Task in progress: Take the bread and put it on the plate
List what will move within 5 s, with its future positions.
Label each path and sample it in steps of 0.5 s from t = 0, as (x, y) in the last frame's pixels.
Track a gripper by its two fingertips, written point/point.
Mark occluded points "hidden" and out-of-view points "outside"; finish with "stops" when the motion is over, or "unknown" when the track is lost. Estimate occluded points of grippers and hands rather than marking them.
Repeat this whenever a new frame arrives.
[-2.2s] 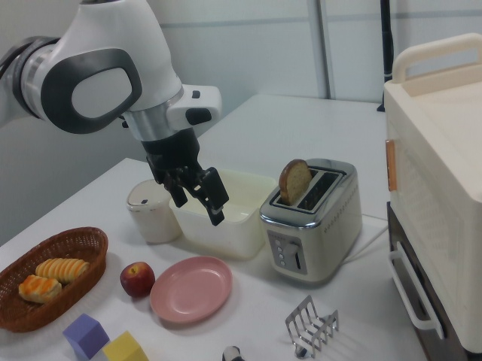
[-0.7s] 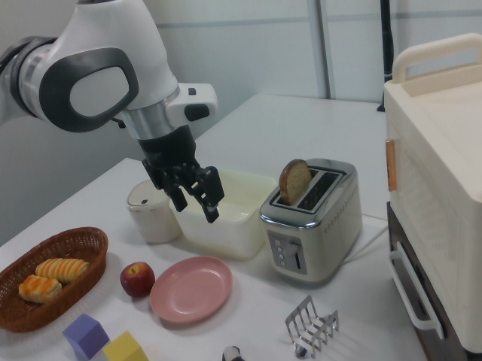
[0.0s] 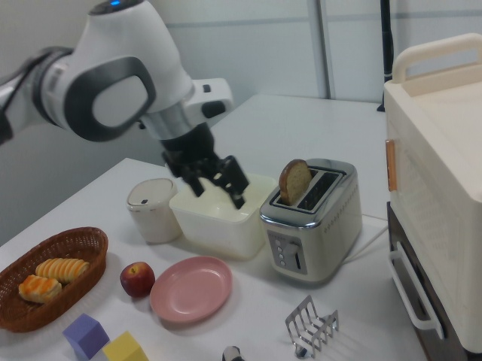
gripper: (240, 205)/(204, 194) (288, 189)/(252, 187) (285, 188)/(254, 183) (293, 185)/(265, 174) (287, 185)/(259, 174) (294, 191)/(266, 180) (299, 184)/(271, 173) (302, 184)/(274, 174) (304, 185)/(276, 176) (303, 187)/(278, 180) (296, 188)/(292, 187)

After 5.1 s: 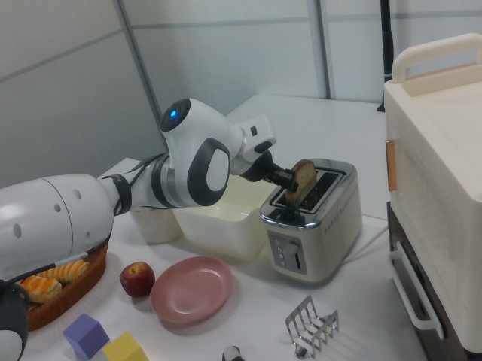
slice of bread: (302, 195) (291, 181) (279, 167) (260, 175) (231, 210) (202, 245) (189, 262) (193, 264) (193, 267) (195, 269) (200, 269)
gripper: (296, 188)/(293, 187) (294, 171)/(291, 170) (276, 147)/(273, 146) (230, 167)/(227, 166) (188, 210)/(185, 210) (181, 241)/(178, 241) (188, 245)/(186, 244) (190, 246)/(187, 246) (186, 249)/(183, 249) (192, 250)/(189, 250) (196, 250)/(193, 250)

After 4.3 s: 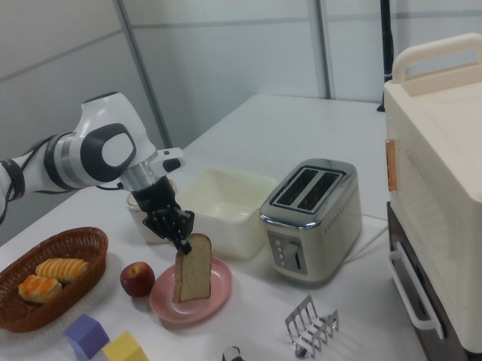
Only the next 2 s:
slice of bread: (193, 269) (198, 269) (201, 271) (195, 280) (191, 288)
gripper: (189, 251)/(186, 251) (195, 250)/(192, 250) (200, 251)/(191, 252) (208, 246)/(179, 248) (208, 244)/(181, 246)

